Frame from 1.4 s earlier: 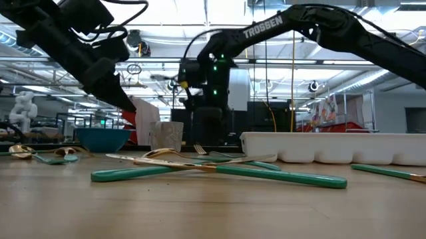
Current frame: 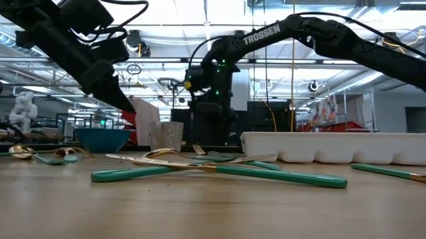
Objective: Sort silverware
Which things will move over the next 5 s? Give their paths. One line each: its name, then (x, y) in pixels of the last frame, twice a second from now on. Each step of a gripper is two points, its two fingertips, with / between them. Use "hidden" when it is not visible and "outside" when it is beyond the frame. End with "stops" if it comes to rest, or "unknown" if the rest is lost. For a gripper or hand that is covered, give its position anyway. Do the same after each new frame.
gold fork with green handle: (218, 155) (218, 155) (218, 155) (219, 155) (222, 155) (224, 155) (224, 155) (225, 154) (225, 146) (214, 109) (213, 70)
robot's left gripper: (133, 112)/(133, 112) (130, 115)/(130, 114) (131, 115)/(129, 115) (131, 114)/(129, 115) (131, 114)/(129, 115) (131, 114)/(129, 115) (131, 115)/(129, 115) (131, 114)/(129, 115) (131, 115)/(129, 115) (127, 119)/(126, 120) (126, 119)/(126, 120)
robot's right gripper: (214, 145)/(220, 145) (191, 132)/(197, 128) (208, 141)/(216, 136) (213, 154)/(221, 148) (218, 152)/(221, 150) (217, 147)/(218, 147) (216, 149)/(224, 148) (228, 157)/(233, 156) (240, 154)/(240, 154) (204, 137)/(204, 137) (214, 64)/(214, 64)

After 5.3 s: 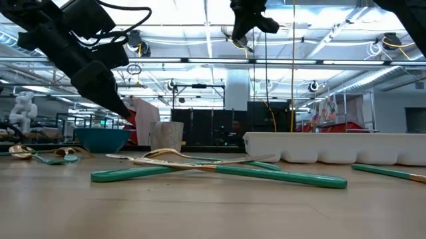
gold fork with green handle: (236, 42) (236, 51) hidden hidden hidden hidden (263, 90) (262, 118) (263, 120) (263, 125) (263, 137)
robot's left gripper: (130, 117)/(129, 116) (127, 118)/(126, 116) (127, 117)/(125, 115) (141, 96)/(139, 91) (151, 82)/(149, 74) (152, 81)/(151, 74) (152, 82)/(152, 74) (152, 82)/(152, 75) (152, 84)/(151, 77) stops
robot's right gripper: (234, 42)/(234, 42) (228, 56)/(228, 56) outside outside outside (246, 54)/(246, 54) (256, 84)/(256, 84) (256, 114)/(256, 114) (257, 122)/(257, 122) (261, 129)/(261, 129) (259, 146)/(259, 146)

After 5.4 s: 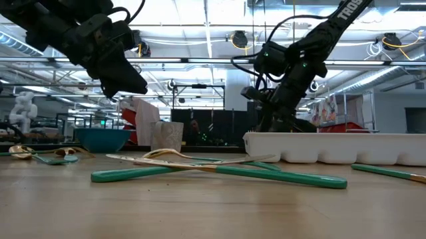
robot's right gripper: (255, 144)/(261, 147) (252, 125)/(259, 128) (260, 127)/(260, 127) (259, 142)/(259, 142) (254, 138)/(254, 138) (253, 144)/(253, 144) (257, 146)/(257, 146) (259, 145)/(259, 145) (257, 154)/(257, 154) (251, 139)/(251, 139) (247, 138)/(247, 138)

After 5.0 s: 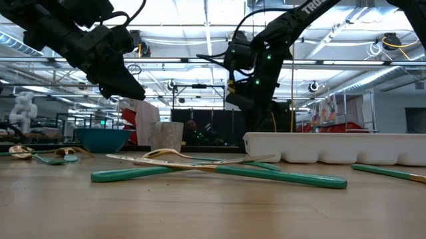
gold fork with green handle: hidden hidden hidden hidden hidden hidden hidden hidden (289, 125) (274, 123) (260, 122)
robot's right gripper: (247, 138)/(247, 138) (248, 142)/(248, 142) (254, 153)/(254, 153) (253, 137)/(253, 137) (252, 143)/(258, 142) (253, 147)/(258, 146) (258, 154)/(259, 153) (260, 143)/(260, 143) (269, 128)/(269, 128) (264, 110)/(264, 110) (249, 125)/(249, 125)

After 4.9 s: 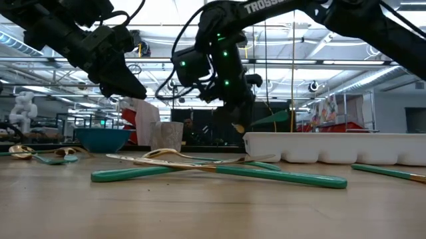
gold fork with green handle: (259, 122) (264, 123) (281, 127) hidden hidden hidden (274, 139) stops
robot's left gripper: (145, 97)/(145, 93) (144, 99)/(144, 95) (144, 98)/(145, 94) (145, 98)/(145, 94) (145, 98)/(145, 94) (143, 100)/(143, 96) (138, 106)/(138, 103) stops
robot's right gripper: (249, 125)/(249, 125) (252, 125)/(252, 125) (269, 132)/(269, 132) (272, 135)/(272, 135) (269, 138)/(270, 132) (252, 107)/(255, 101) (267, 109)/(273, 109) (279, 136)/(285, 136) (280, 144)/(286, 144) (281, 144)/(287, 145) (280, 135)/(285, 137)

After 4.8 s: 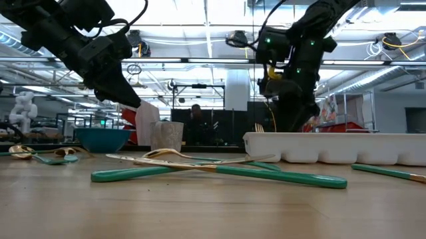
gold fork with green handle: (274, 139) (274, 139) (275, 140) (274, 130) (256, 100) (254, 92) (258, 104) (260, 119) (264, 127) (267, 133) (268, 136)
robot's left gripper: (139, 106)/(139, 102) (140, 105)/(140, 101) (142, 104)/(143, 101) (142, 104)/(143, 101) (142, 105)/(143, 101) (142, 105)/(143, 101) (146, 100)/(147, 96) stops
robot's right gripper: (282, 140)/(287, 141) (281, 143)/(286, 144) (281, 149)/(283, 149) (279, 140)/(279, 140) (252, 100)/(252, 100) (250, 89)/(250, 89) (254, 102)/(254, 102) (254, 119)/(254, 119) (261, 129)/(261, 129) (263, 138)/(263, 138) (264, 140)/(265, 141)

